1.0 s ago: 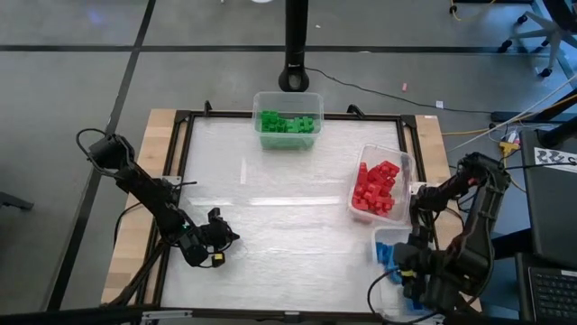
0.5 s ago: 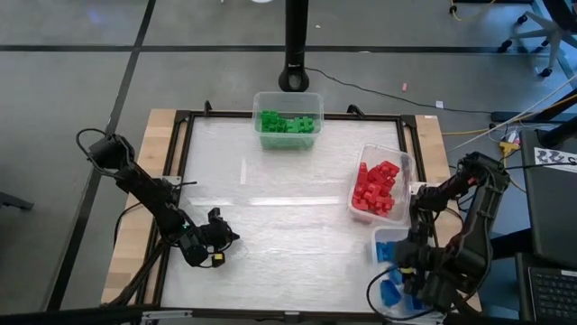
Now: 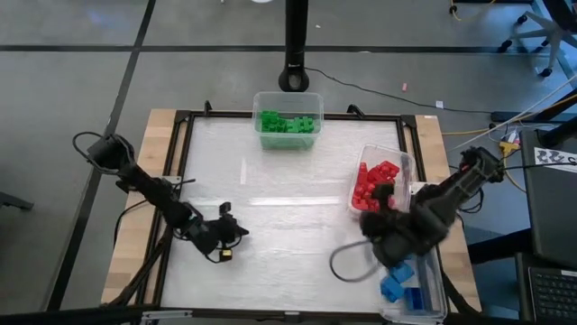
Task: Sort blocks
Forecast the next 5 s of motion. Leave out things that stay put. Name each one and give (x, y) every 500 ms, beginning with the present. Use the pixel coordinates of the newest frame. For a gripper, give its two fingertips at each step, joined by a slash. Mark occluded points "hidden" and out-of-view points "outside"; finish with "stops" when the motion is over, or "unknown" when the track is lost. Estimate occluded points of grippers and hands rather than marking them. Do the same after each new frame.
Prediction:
robot's left gripper: (249, 232)/(249, 232) (264, 218)/(264, 218) (267, 196)/(267, 196) (263, 192)/(263, 193) (253, 182)/(253, 182) (234, 174)/(234, 174) stops
robot's right gripper: (364, 224)/(365, 198) (345, 186)/(343, 162) (363, 164)/(373, 141) (369, 185)/(373, 161) (360, 191)/(364, 167) stops

